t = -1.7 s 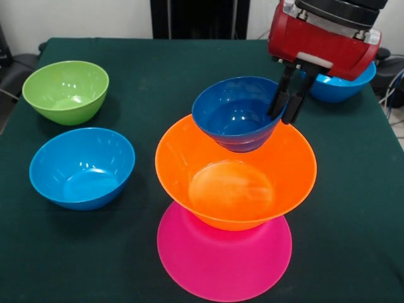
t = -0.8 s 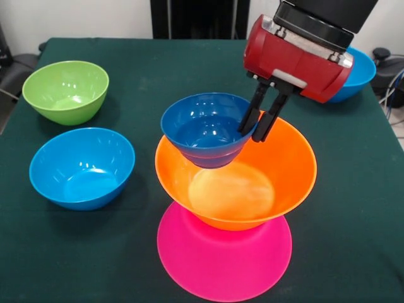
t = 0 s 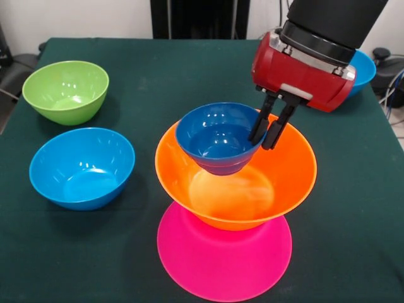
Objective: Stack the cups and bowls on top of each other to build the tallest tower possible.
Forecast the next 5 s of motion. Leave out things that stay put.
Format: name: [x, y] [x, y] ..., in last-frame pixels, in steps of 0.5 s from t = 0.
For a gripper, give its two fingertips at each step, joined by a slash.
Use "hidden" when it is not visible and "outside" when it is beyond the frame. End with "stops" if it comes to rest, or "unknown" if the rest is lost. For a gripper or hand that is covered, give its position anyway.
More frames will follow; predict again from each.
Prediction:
small dark blue bowl: [222, 138] [225, 143] [236, 144] [242, 168] [233, 172] stops
gripper: [264, 145]/[264, 145] [266, 149]/[266, 149] [278, 151]/[278, 151] [286, 152]/[278, 150] [297, 156]/[267, 145] [298, 156]/[267, 145] [302, 109]/[271, 103] [244, 76]/[214, 72] [185, 67]/[158, 62] [138, 65]/[112, 59] [123, 65]/[100, 59]

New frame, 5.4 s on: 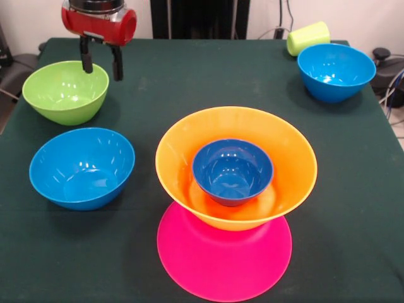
gripper: [115, 78]/[94, 72] [111, 89]/[91, 82] [109, 92]/[89, 86] [97, 90]/[79, 84] [90, 90]/[73, 84] [98, 96]/[80, 90] [100, 97]/[83, 91] [102, 98]/[84, 92] [103, 89]/[85, 84] [99, 81]/[81, 75] [103, 81]/[85, 76]

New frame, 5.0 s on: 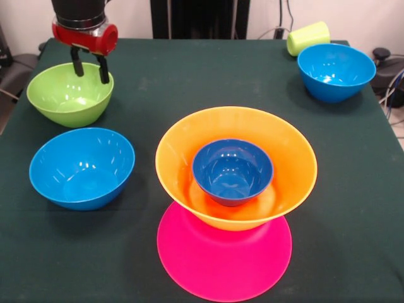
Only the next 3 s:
gripper: [103, 81]/[85, 76] [116, 83]/[97, 78] [117, 84]/[98, 78] [117, 84]/[98, 79] [125, 88]/[106, 83] [127, 92]/[108, 88] [127, 93]/[107, 89]

